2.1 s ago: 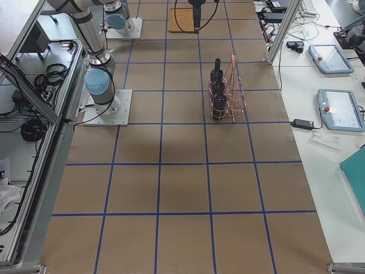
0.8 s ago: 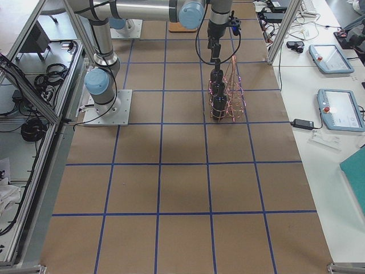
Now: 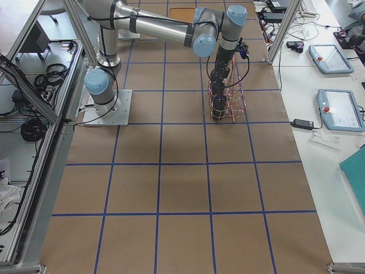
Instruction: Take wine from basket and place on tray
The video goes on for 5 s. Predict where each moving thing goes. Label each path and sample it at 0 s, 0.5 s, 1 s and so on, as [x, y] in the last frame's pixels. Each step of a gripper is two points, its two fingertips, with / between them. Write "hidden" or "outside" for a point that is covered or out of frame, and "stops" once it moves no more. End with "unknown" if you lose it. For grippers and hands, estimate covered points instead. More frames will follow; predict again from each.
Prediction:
dark wine bottle: [218, 90] [218, 86] [219, 82] [216, 76] [201, 66] [191, 54] [190, 42] [192, 38] stops
robot's right gripper: [218, 71]/[220, 81] [220, 76]/[222, 81] [221, 74]/[222, 78] [221, 55]/[222, 59] [204, 44]/[204, 49] [190, 34]/[190, 38] [189, 24]/[188, 27] [192, 21]/[191, 24] [191, 22]/[189, 24] [194, 17]/[191, 24] [205, 15]/[202, 26]

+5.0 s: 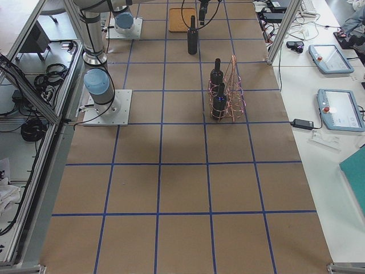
dark wine bottle: [193, 37] [193, 37] [193, 37] [193, 37] [193, 37] [193, 37] [193, 37] [193, 36] [194, 33] [195, 29] [195, 25]
robot's left gripper: outside outside outside/[185, 1] [189, 6]/[188, 13] [191, 14]/[190, 21] [192, 19]/[191, 25] [194, 21]/[193, 27] [194, 22]/[192, 27] [193, 24]/[193, 26] [194, 20]/[193, 23] [196, 11]/[195, 13]
robot's right gripper: [205, 15]/[202, 25] [203, 24]/[203, 35] [198, 25]/[198, 36] stops

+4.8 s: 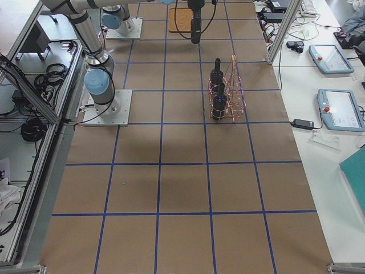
dark wine bottle: [196, 27] [193, 20] [191, 14] [188, 8] [187, 7] [185, 7] stops
robot's left gripper: [195, 13]/[195, 16] [196, 4]/[195, 7] outside outside outside outside outside outside outside outside outside

